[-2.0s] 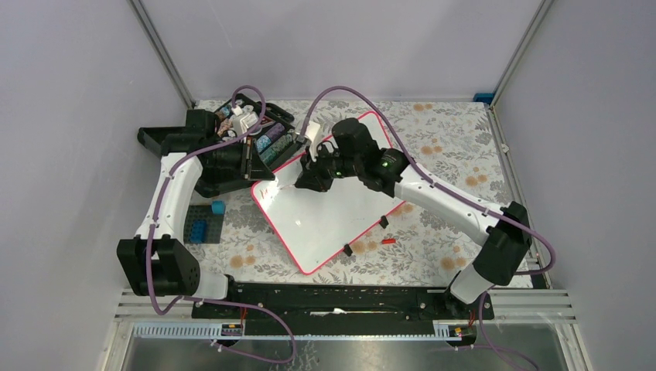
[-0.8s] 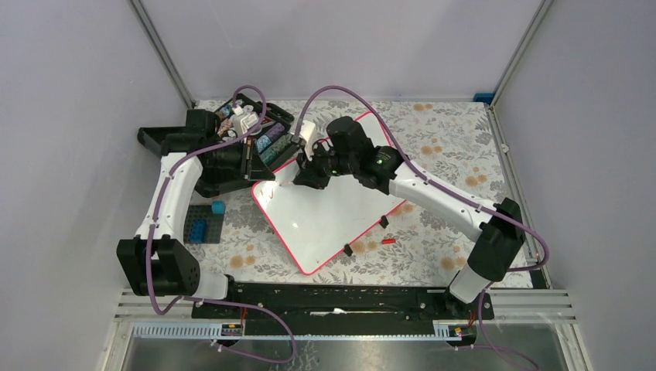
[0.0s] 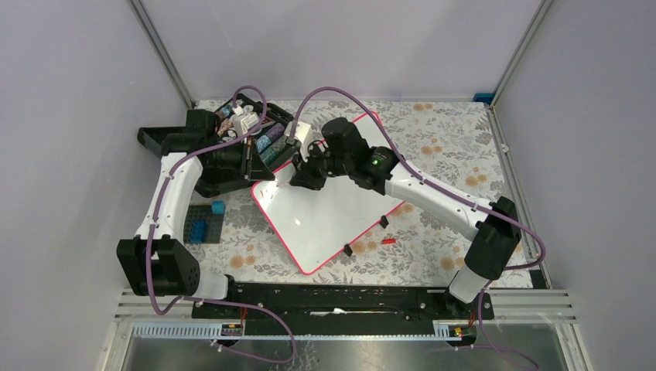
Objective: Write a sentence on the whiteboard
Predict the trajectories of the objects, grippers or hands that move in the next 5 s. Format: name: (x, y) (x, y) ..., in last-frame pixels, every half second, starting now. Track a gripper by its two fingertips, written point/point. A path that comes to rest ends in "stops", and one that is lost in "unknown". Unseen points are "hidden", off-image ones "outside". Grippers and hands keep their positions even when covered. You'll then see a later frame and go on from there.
robot's right gripper: (291, 182)/(292, 180) (290, 185)/(291, 184) (294, 188)/(294, 186) (295, 185)/(295, 183) (295, 180)/(296, 178) (296, 185)/(297, 183) (302, 185)/(302, 183) (300, 179)/(301, 177) (299, 178)/(299, 176) (302, 181)/(303, 179) (304, 184)/(305, 182)

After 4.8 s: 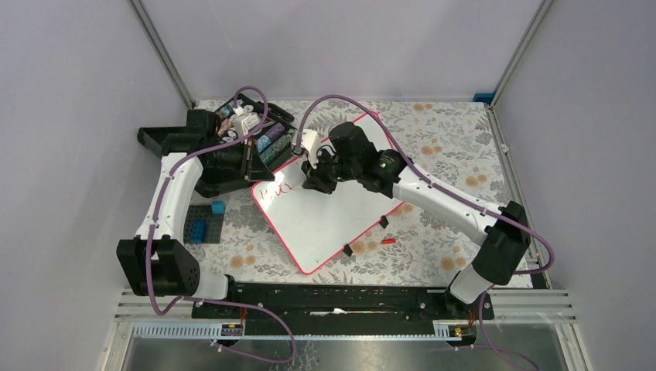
red marker with white barrel: (301, 187) (300, 183) (300, 179) (303, 179) (304, 178) (303, 177) (305, 180) (306, 179) (306, 174) (310, 177) (311, 179)
robot's right gripper: (304, 184)/(305, 182) (302, 177)/(303, 176) (304, 177)/(305, 175) (307, 176)/(308, 174) (306, 176)/(307, 175) (306, 174)/(307, 172) (309, 179)/(310, 177) (308, 177)/(309, 175) (309, 170)/(310, 168) (314, 176)/(314, 174) (314, 176)/(315, 175)

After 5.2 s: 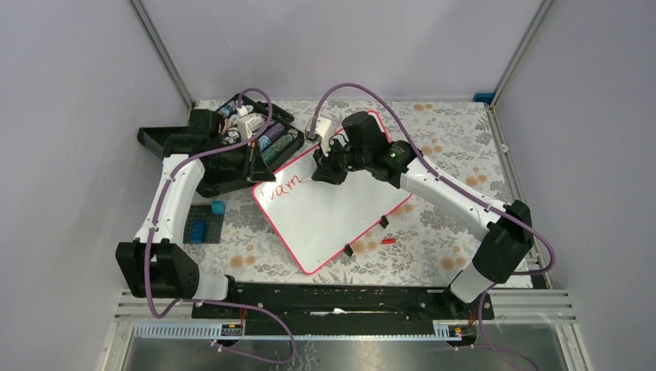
red marker with white barrel: (311, 178) (311, 175) (312, 172) (314, 174) (317, 176) (321, 169) (326, 172) (331, 165) (329, 161) (324, 163) (322, 159)
robot's left gripper: (275, 177)/(276, 178) (275, 177)/(276, 178) (275, 177)/(276, 177) (275, 177)/(276, 178) (276, 177)/(277, 177) (280, 170)/(281, 171) (285, 164)/(286, 165) (282, 166)/(288, 171) (280, 165)/(284, 169) stops
robot's right gripper: (314, 176)/(315, 174) (310, 171)/(311, 169) (314, 167)/(315, 166) (318, 172)/(319, 170) (317, 175)/(318, 173) (324, 167)/(325, 165) (329, 170)/(330, 168) (335, 163)/(336, 161) (332, 159)/(333, 157) (326, 161)/(326, 159) (325, 158)/(326, 156)

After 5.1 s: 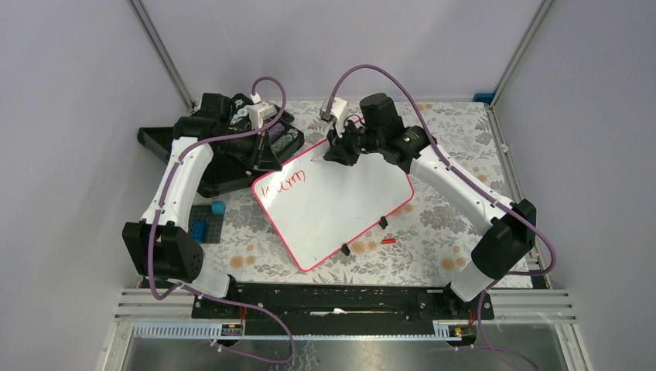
red marker with white barrel: (322, 158) (323, 160) (326, 168) (329, 173) (327, 166) (326, 163) (330, 166) (332, 169) (333, 166) (333, 165) (335, 159)
robot's right gripper: (325, 156)/(326, 154) (325, 156)/(325, 154) (329, 167)/(330, 165) (331, 172)/(332, 171) (329, 164)/(329, 162) (329, 161)/(330, 159) (332, 161)/(333, 160) (335, 167)/(336, 166) (336, 163)/(337, 161) (336, 163)/(337, 161) (340, 156)/(341, 155)

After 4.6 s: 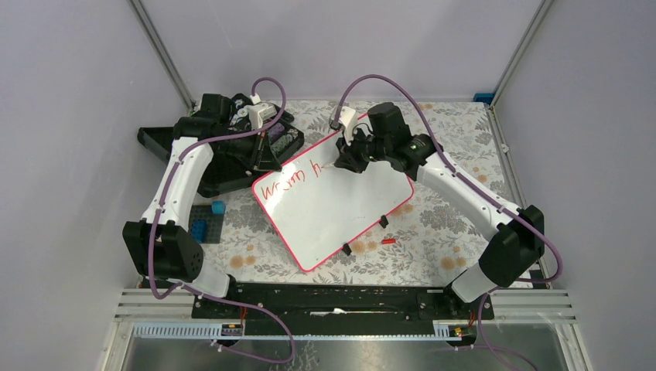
red marker with white barrel: (333, 165) (336, 157) (335, 156) (333, 161) (336, 163) (340, 161) (343, 153) (341, 154) (339, 154) (339, 159) (342, 160)
robot's right gripper: (336, 162)/(337, 161) (340, 155)/(341, 153) (337, 153)/(338, 151) (334, 159)/(335, 157) (338, 165)/(339, 164) (342, 159)/(343, 157) (346, 151)/(347, 150) (343, 151)/(345, 150) (340, 152)/(341, 150) (341, 159)/(342, 157) (344, 160)/(345, 158)

